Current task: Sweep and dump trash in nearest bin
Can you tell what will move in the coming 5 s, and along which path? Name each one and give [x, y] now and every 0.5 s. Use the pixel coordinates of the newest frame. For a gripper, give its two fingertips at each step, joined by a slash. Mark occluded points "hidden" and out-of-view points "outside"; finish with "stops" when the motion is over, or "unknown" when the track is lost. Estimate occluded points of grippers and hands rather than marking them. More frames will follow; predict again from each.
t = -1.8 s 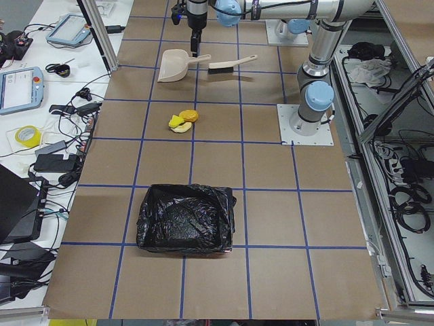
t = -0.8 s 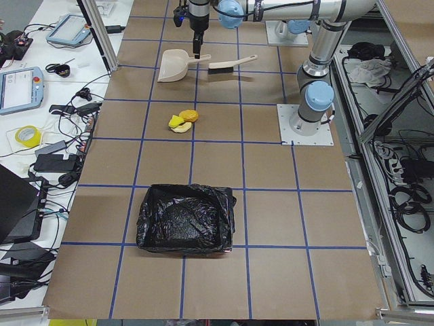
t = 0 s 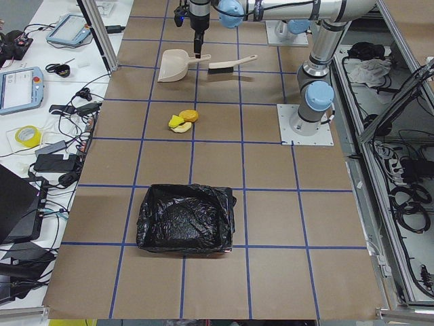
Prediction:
beige dustpan: [177, 65] [177, 65] [177, 65] [177, 65] [177, 65] [177, 65] [177, 65] [177, 65] [177, 65] [165, 65] [152, 66]
robot's left gripper: [198, 59]/[201, 45] [198, 59]/[201, 46] [196, 61]/[198, 47] [182, 66]/[185, 52] [174, 59]/[177, 46] [179, 57]/[182, 45] [188, 61]/[192, 50] [195, 66]/[199, 55] [198, 65]/[201, 59] [195, 60]/[196, 56] [174, 63]/[176, 59]
robot's right gripper: [201, 2]/outside [202, 4]/outside [205, 7]/outside [220, 19]/[221, 11] [230, 33]/[229, 25] [237, 50]/[236, 41] [240, 61]/[239, 53] [244, 65]/[242, 57] [247, 66]/[246, 61] stops

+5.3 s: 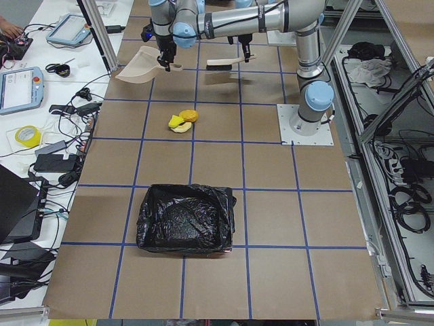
beige dustpan: [144, 66] [154, 95] [163, 124] [172, 143] [177, 147] [179, 148] [181, 148] stops
hand brush with black bristles: [227, 64] [223, 57] [220, 50] [214, 48] [206, 56] [200, 73] [195, 91] [193, 104] [192, 111] [194, 115] [198, 123]
robot's left gripper: [168, 75]/[171, 70] [168, 108]/[174, 103] [174, 145]/[181, 142] [172, 165]/[180, 165] [174, 169]/[181, 169] stops
robot's right gripper: [246, 63]/[245, 60] [242, 60]/[241, 57] [240, 51]/[239, 48] [233, 47]/[232, 44] [223, 56]/[223, 53] [222, 74]/[222, 71] [214, 95]/[216, 92] [210, 106]/[212, 103] [211, 115]/[212, 112] [210, 122]/[211, 119] [214, 128]/[215, 125]

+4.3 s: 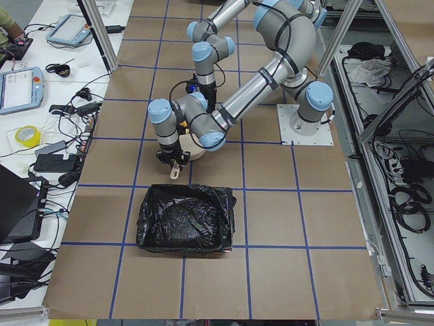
beige dustpan: [182, 149] [182, 149] [182, 149] [182, 149] [182, 148] [182, 148] [181, 144] [179, 148] [176, 153] [173, 175] [171, 199]
hand brush with black bristles: [193, 111] [197, 120] [201, 129] [204, 128] [207, 118] [210, 108] [205, 88] [211, 72] [218, 57] [220, 59] [223, 61]
yellow sponge piece: [176, 123] hidden hidden hidden hidden hidden hidden hidden [162, 151] [161, 172] [161, 195]
orange oval bread roll: hidden hidden hidden [185, 145] [185, 145] [186, 145] [185, 141] [185, 147] [184, 154] hidden hidden
robot's left gripper: [174, 169]/[181, 169] [174, 169]/[181, 169] [173, 169]/[181, 169] [173, 169]/[181, 169] [173, 169]/[180, 169] [173, 168]/[180, 168] [172, 163]/[179, 164] [171, 164]/[178, 165] [172, 178]/[181, 177] [183, 206]/[193, 204] [188, 238]/[198, 236]
robot's right gripper: [211, 120]/[212, 117] [211, 125]/[212, 123] [217, 133]/[218, 131] [221, 137]/[222, 134] [226, 128]/[226, 125] [231, 110]/[231, 108] [227, 93]/[227, 90] [230, 74]/[230, 70] [238, 60]/[238, 57] [242, 57]/[241, 54] [243, 61]/[243, 58]

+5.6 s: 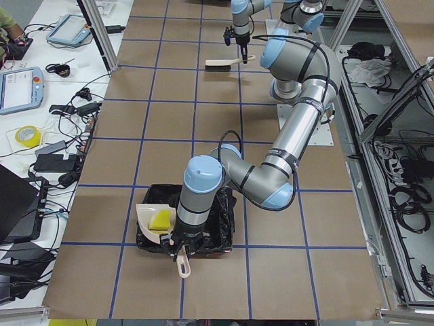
beige dustpan: [168, 226] [167, 228] [167, 229] [160, 212] [148, 174] [136, 137] [134, 118] [136, 99] [142, 81] [155, 72] [169, 64]
yellow sponge piece: [160, 220] hidden hidden hidden hidden [194, 232] stops
robot's left gripper: [176, 258]/[187, 257] [168, 258]/[179, 259] [164, 259]/[176, 261] [156, 237]/[168, 239] [159, 198]/[169, 197] [160, 163]/[169, 159] [160, 134]/[167, 131] [163, 110]/[168, 106] [171, 85]/[174, 81] [186, 73]/[188, 68] [195, 65]/[197, 61]
robot's right gripper: [244, 64]/[244, 61] [244, 65]/[244, 62] [244, 66]/[243, 61] [244, 67]/[243, 57] [243, 66]/[242, 57] [239, 63]/[239, 54] [232, 54]/[231, 44] [222, 21]/[221, 12] outside outside outside

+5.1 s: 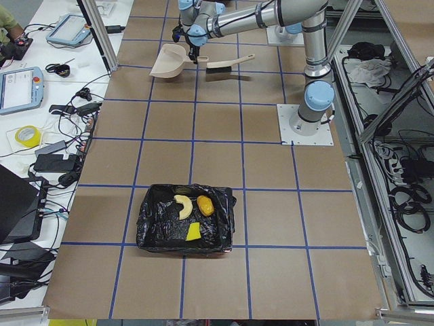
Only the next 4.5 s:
robot's left gripper: [196, 65]/[197, 61] [196, 64]/[197, 60] [197, 64]/[198, 60] [198, 64]/[199, 60] [198, 64]/[199, 59] [193, 58]/[195, 46] [184, 48]/[184, 34] [181, 60]/[181, 45] [191, 68]/[191, 53] [194, 71]/[195, 56]

